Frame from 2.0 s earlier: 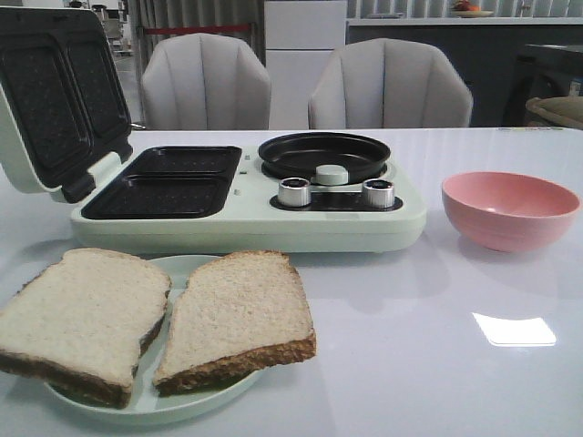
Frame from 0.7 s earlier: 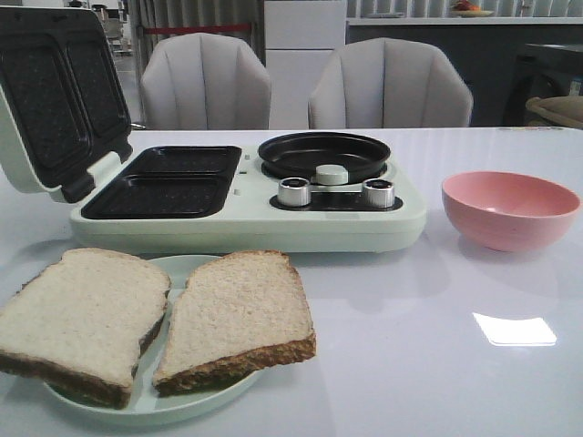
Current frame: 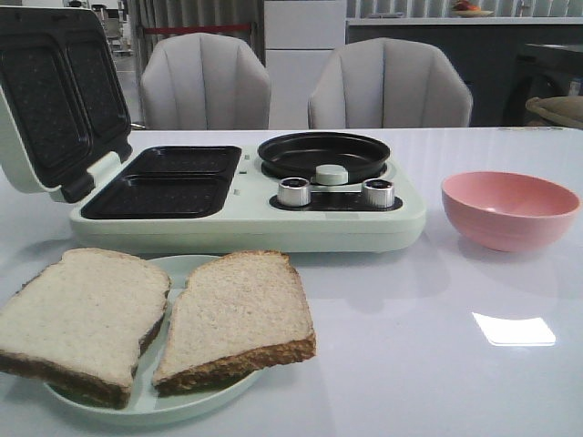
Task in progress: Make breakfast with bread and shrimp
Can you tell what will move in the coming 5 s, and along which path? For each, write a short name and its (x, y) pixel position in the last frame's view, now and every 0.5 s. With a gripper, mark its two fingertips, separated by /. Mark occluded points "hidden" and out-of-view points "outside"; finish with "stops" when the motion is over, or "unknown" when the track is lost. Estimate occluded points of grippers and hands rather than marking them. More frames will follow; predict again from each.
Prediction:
bread slice: (82, 323) (82, 323) (82, 323) (82, 323) (82, 323) (82, 323) (82, 323) (82, 323) (93, 319) (90, 266) (132, 137)
bread slice: (237, 320) (237, 320) (237, 320) (237, 320) (237, 320) (237, 320) (237, 320) (237, 320) (236, 319) (219, 314) (219, 314)
robot's left gripper: outside outside outside outside outside outside outside (25, 329)/outside (28, 341)/(16, 368) (24, 261)/(18, 287) (77, 84)/(76, 109)

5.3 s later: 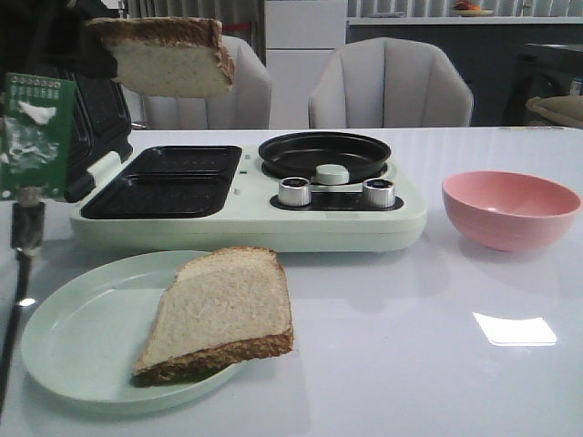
bread slice: (159, 57) (162, 64) (174, 88) (186, 119) (191, 145) (189, 150) (190, 156) stops
robot's left gripper: (87, 22)/(89, 45) (115, 36)/(118, 53) (151, 53)/(153, 68) (157, 117)/(158, 129) (167, 146)/(168, 158) (164, 154)/(165, 167) (164, 130)/(175, 174) (115, 58)/(143, 98) outside outside outside

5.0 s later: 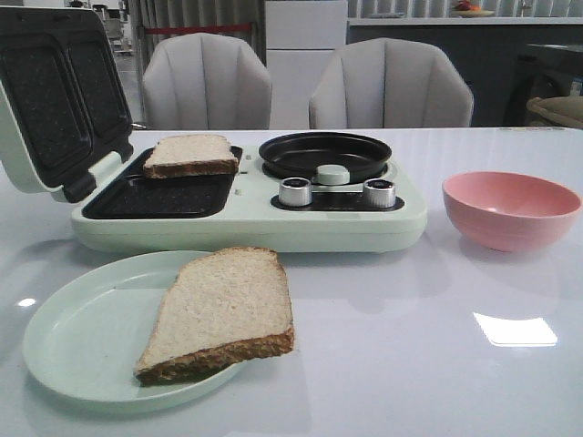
bread slice: (219, 314) (219, 314) (219, 314) (219, 314) (219, 314) (219, 314) (219, 314) (219, 314) (218, 314) (194, 318) (187, 245)
robot's right gripper: outside outside outside outside outside outside (375, 226)/(433, 246) (258, 240)/(308, 268) (254, 291)/(300, 316) (225, 273)/(258, 295) (236, 217)/(252, 227)

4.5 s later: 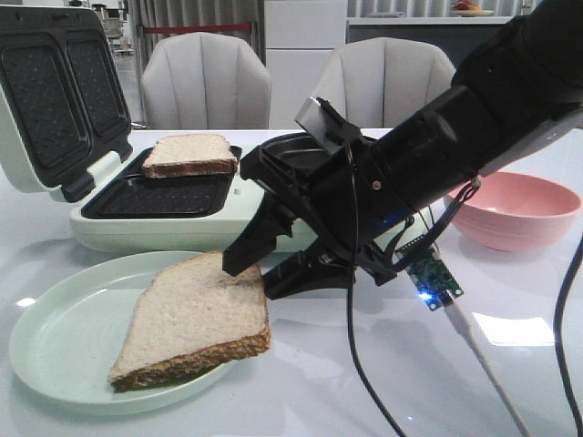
bread slice: (194, 320) (187, 246) (172, 168) (157, 135) (158, 172) (157, 178) stops
robot's right gripper: (224, 272)/(258, 295) (236, 219)/(252, 230) (213, 104)/(227, 117) (190, 108)/(201, 120) (173, 128)/(207, 148) (194, 36)/(245, 52) outside outside outside outside outside

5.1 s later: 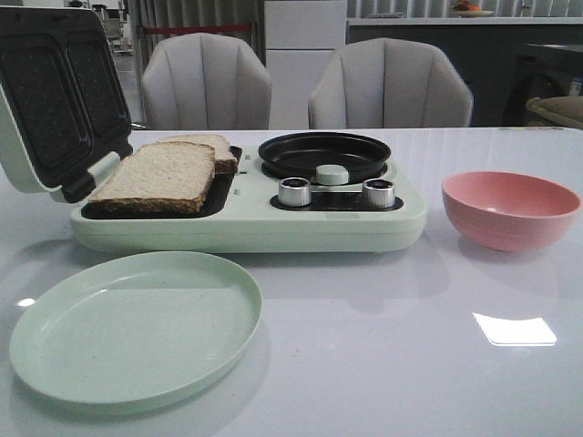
sandwich maker lid: (58, 100) (58, 100) (58, 100) (58, 100) (58, 100) (58, 100) (123, 130) (162, 154) stops
robot's left gripper: outside outside outside outside outside outside (46, 33)/(55, 9) (187, 138)/(196, 131) (194, 139)/(204, 133) (25, 12)/(40, 13) outside

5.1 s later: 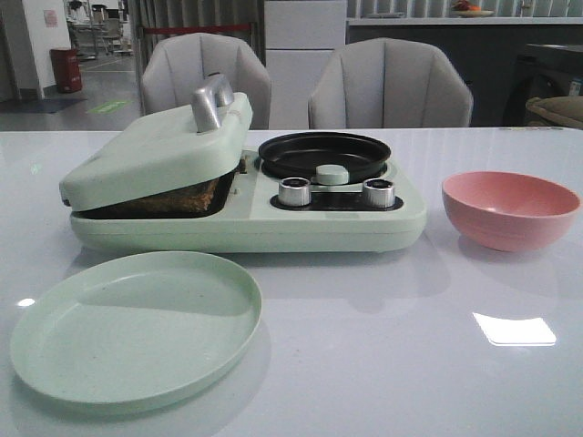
pink bowl: (510, 210) (510, 210) (510, 210) (510, 210) (510, 210) (510, 210) (510, 210) (510, 210) (500, 205) (495, 189) (432, 64)
robot's right gripper: outside outside outside outside outside outside (580, 93)/outside (544, 163)/outside (534, 217)/(553, 219) (530, 191)/(546, 193) (454, 62)/(469, 65)

